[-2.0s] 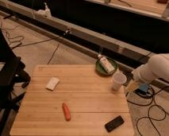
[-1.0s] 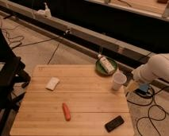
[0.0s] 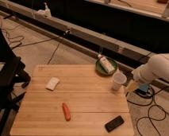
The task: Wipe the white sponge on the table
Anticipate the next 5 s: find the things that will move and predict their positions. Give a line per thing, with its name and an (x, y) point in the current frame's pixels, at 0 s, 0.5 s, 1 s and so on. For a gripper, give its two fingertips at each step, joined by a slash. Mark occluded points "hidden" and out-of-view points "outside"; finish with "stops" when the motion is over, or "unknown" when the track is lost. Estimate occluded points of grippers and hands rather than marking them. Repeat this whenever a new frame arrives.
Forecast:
robot's right gripper: (128, 90)/(134, 74) (129, 85)/(134, 69) (105, 81)/(107, 66) (87, 80)/(87, 65) (86, 82)/(86, 66) (83, 79)/(84, 64) (72, 82)/(73, 68) (62, 83)/(64, 70) (59, 84)/(61, 71) (58, 84)/(60, 71) (53, 87)/(54, 74)

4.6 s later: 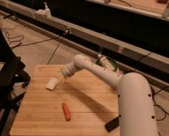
white sponge: (53, 84) (52, 84) (52, 84) (52, 84) (53, 83) (54, 83) (54, 83) (53, 84) (54, 83) (57, 83) (60, 83)
robot's right gripper: (58, 85)/(59, 72) (52, 87)/(53, 74) (51, 88)/(51, 76) (52, 89)/(49, 76) (56, 87)/(52, 75) (57, 87)/(53, 75) (56, 89)/(52, 77) (54, 88)/(51, 81) (53, 85)/(52, 84) (57, 84)/(57, 84) (61, 84)/(61, 83)

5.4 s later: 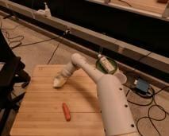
white sponge: (58, 82) (53, 86) (58, 83) (61, 80) (54, 79) (50, 84) (58, 85) (61, 81) (59, 83) (58, 86) (59, 85)
robot's right gripper: (57, 82)/(57, 82) (52, 86)/(52, 85) (60, 87)/(60, 86) (62, 81)/(62, 81) (53, 81)/(53, 80) (51, 86)/(51, 86) (62, 88)/(62, 87) (62, 83)/(62, 82) (54, 83)/(53, 82) (54, 89)/(54, 88) (62, 88)/(62, 87)

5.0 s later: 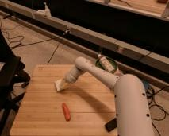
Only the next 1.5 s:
white sponge: (59, 85) (56, 81) (48, 83) (55, 85)
robot's right gripper: (62, 88)/(62, 87) (58, 83)/(57, 82) (50, 86)/(49, 85) (56, 90)/(56, 89)

